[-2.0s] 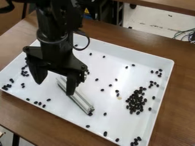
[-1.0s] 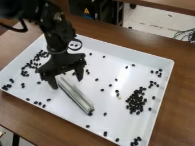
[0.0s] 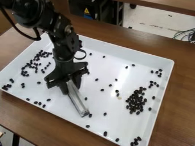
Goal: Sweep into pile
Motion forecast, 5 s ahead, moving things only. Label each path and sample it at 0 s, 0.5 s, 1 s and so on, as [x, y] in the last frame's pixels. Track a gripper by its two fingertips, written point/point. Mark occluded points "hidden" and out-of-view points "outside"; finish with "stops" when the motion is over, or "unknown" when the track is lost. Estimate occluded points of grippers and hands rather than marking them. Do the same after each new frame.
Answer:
silver aluminium bar: [76, 96] [66, 76] [33, 64] [21, 67] [26, 69] [45, 74] [88, 89] [105, 95] [79, 77] [39, 81] [32, 84]
black beans: [91, 85] [91, 85] [91, 85] [91, 85] [91, 85] [93, 86] [101, 90] [107, 95] [109, 97] stops
black robot gripper: [66, 94]/[78, 89] [58, 71]/[72, 71] [31, 58]/[42, 63] [23, 60]/[33, 66] [29, 61]/[38, 68] [49, 66]/[58, 72] [92, 81]/[101, 89] [107, 86]/[118, 93] [74, 69]/[86, 73] [30, 79]/[42, 76] [19, 87]/[28, 79]

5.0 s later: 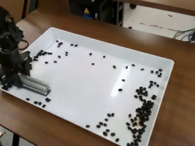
silver aluminium bar: [32, 84] [40, 74] [46, 61] [51, 55] [66, 60] [96, 72] [117, 100] [92, 96] [53, 75] [33, 78] [32, 85]
black beans: [109, 97] [110, 96] [111, 95] [112, 95] [114, 95] [118, 97] [123, 100] stops
black robot gripper: [19, 87]/[28, 79] [28, 76]/[37, 70] [39, 60]/[50, 59] [48, 50]/[58, 54] [68, 53]/[77, 59] [102, 65]/[110, 72] [122, 91]/[132, 99] [95, 86]/[105, 93] [55, 66]/[65, 72] [38, 69]/[48, 75] [38, 75]/[48, 81]

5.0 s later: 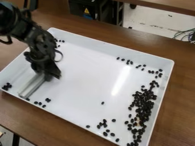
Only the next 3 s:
silver aluminium bar: [32, 85] [67, 99] [95, 107] [99, 103] [94, 97] [86, 93] [79, 88]
black beans: [124, 101] [125, 101] [127, 102] stops
black robot gripper: [38, 75]/[48, 81] [71, 88]/[82, 94] [93, 96]/[106, 101] [94, 95]/[108, 97] [87, 89]/[102, 89] [77, 81]/[95, 80] [67, 73]/[88, 72]

